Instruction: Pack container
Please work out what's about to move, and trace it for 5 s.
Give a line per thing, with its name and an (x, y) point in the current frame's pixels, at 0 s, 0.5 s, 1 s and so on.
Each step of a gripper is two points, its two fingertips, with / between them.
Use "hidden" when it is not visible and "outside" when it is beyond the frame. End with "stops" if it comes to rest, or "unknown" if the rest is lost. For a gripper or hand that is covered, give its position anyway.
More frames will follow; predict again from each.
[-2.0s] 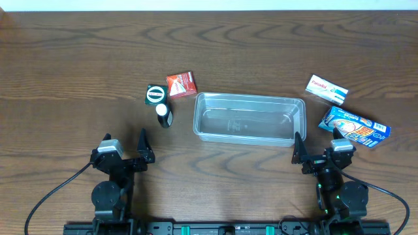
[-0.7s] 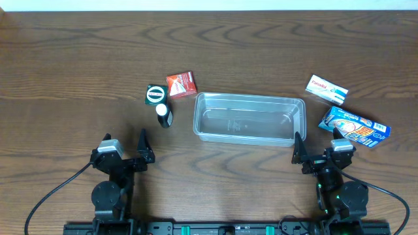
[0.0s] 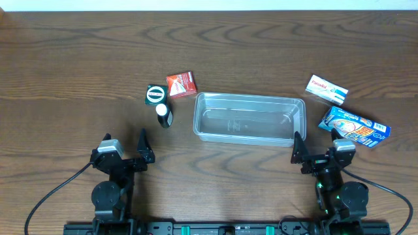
blue Kool Fever box: (355, 127) (355, 127) (355, 127) (355, 127) (355, 127) (355, 127) (351, 125) (349, 122) (361, 102) (323, 95) (259, 140)
clear plastic container: (250, 119) (250, 119) (250, 119) (250, 119) (250, 119) (250, 119) (250, 119) (250, 119) (250, 119) (249, 121) (246, 131)
robot's right gripper: (298, 134)/(330, 131) (295, 137)/(322, 137) (309, 91)/(344, 98) (314, 92)/(340, 109) (354, 100)/(365, 133) (358, 98)/(366, 129) (343, 115)/(349, 127) (344, 121)/(347, 124) (356, 103)/(360, 106) (308, 91)/(313, 93) (263, 106)/(268, 106)

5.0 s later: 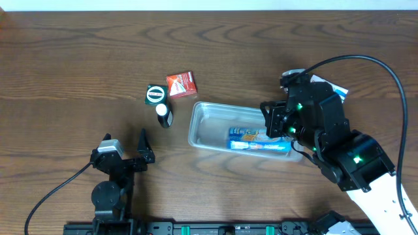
blue Kool Fever box: (259, 140) (259, 137) (259, 136) (259, 136) (259, 136) (260, 134) (261, 129) stops
robot's right gripper: (263, 106)/(268, 106) (265, 104)/(270, 103) (252, 119)/(268, 116) (258, 134)/(276, 134) (269, 123)/(286, 124) (271, 111)/(289, 113) (275, 106)/(293, 106) (274, 99)/(295, 100) (316, 74)/(350, 82) (315, 69)/(346, 65) (311, 85)/(337, 72)

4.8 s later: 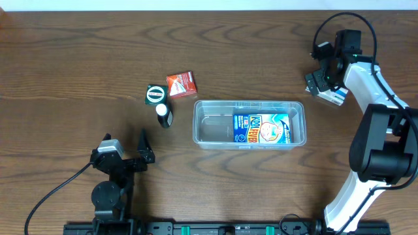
white Panadol box: (327, 90) (327, 92) (327, 94) (329, 93) (330, 91) (332, 89) (308, 99) (283, 108) (273, 118) (272, 124) (267, 128)
robot's right gripper: (311, 83)/(338, 72) (310, 85)/(335, 74) (306, 95)/(332, 87) (309, 100)/(327, 99) (313, 102)/(324, 103) (323, 90)/(334, 91) (289, 92)/(301, 87) (274, 114)/(283, 106) (272, 124)/(279, 114) (271, 128)/(275, 116) (274, 123)/(276, 108)

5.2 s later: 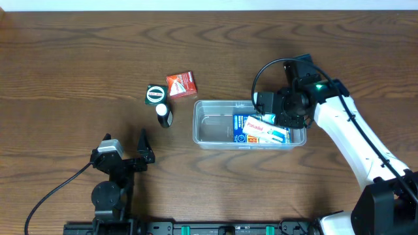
robot's left gripper: (109, 135)/(142, 130) (109, 135)/(142, 130) (109, 135)/(142, 130) (109, 135)/(142, 130) (126, 132)/(158, 135) (144, 90)/(174, 97) (153, 64)/(179, 70) (155, 67)/(180, 69) (161, 77)/(188, 76) (160, 81)/(187, 75) (169, 85)/(196, 79)
robot's right gripper: (277, 120)/(279, 104) (260, 127)/(265, 95) (325, 62)/(366, 60) (366, 75)/(400, 93) stops

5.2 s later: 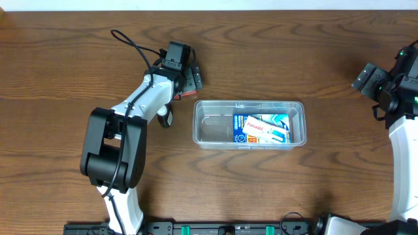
small red box: (182, 85) hidden hidden hidden hidden hidden (220, 125) (219, 128) stops
robot's left gripper: (169, 85)/(196, 79) (170, 88)/(196, 83) (172, 88)/(194, 83) (168, 78)/(191, 75) (162, 93)/(189, 90) (199, 112)/(225, 115) (211, 119)/(237, 122) (208, 120)/(233, 123) stops

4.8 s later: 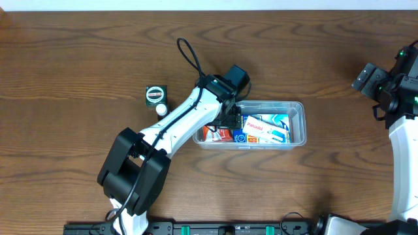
dark green box with white ring: (156, 95) (156, 95) (156, 95) (156, 95) (156, 95) (156, 95) (155, 95) (154, 96) (150, 92) (175, 93) hidden
robot's left gripper: (206, 121)/(234, 123) (204, 120)/(233, 123) (169, 93)/(205, 92) (128, 75)/(160, 67) (133, 89)/(162, 84) (140, 98)/(167, 94) (142, 99)/(166, 96) (145, 100)/(164, 97) (142, 99)/(161, 96) (159, 86)/(182, 85) (199, 115)/(221, 120)

